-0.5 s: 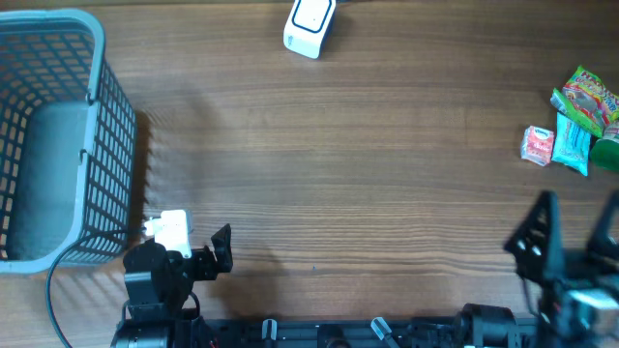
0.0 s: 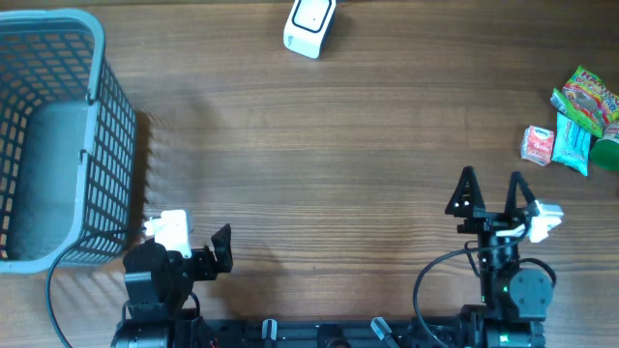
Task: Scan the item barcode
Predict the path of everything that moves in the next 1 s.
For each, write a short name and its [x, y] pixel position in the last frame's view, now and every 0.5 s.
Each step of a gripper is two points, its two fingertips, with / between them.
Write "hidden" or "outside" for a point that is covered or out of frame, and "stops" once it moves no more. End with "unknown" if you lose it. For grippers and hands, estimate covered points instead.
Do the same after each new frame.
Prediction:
robot's left gripper: [182, 231]/[228, 228] [182, 231]/[228, 228] [189, 186]/[237, 195]

